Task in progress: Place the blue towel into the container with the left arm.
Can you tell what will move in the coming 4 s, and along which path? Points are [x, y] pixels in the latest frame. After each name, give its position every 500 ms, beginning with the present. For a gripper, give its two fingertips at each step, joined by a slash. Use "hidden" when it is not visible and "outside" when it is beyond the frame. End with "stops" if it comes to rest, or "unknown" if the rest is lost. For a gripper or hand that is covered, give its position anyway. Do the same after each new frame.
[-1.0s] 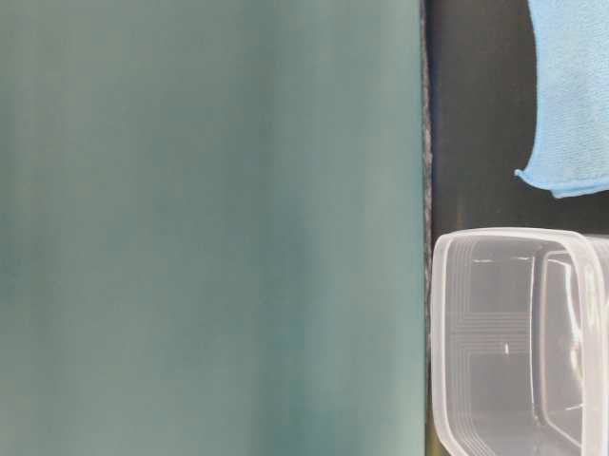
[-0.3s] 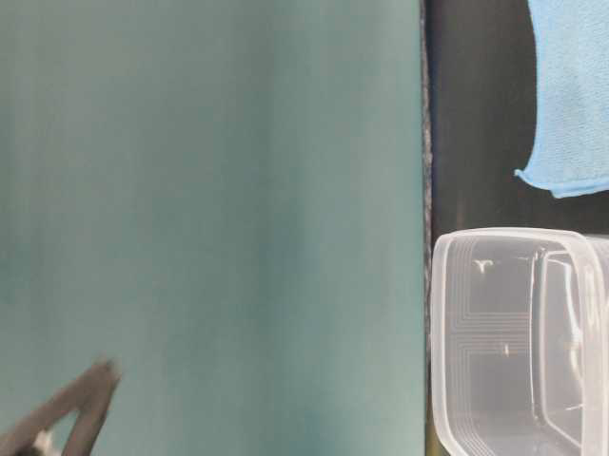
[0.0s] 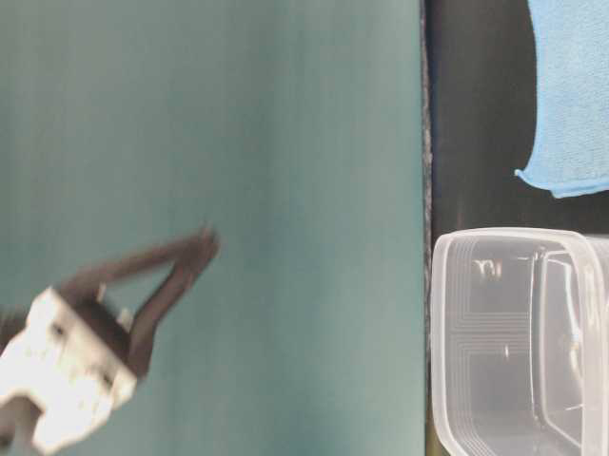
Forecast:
blue towel: [575, 91] [575, 91] [575, 91] [572, 79] [423, 95] [252, 241] [371, 336] [447, 344] [523, 352]
black robot gripper: [208, 231]/[216, 243] [368, 95]/[371, 106] [607, 64]/[607, 81] [586, 49]/[587, 60] [372, 71]/[373, 81] [200, 253]/[202, 263] [290, 349]/[292, 361] [229, 365]/[234, 378] [169, 381]/[175, 394]

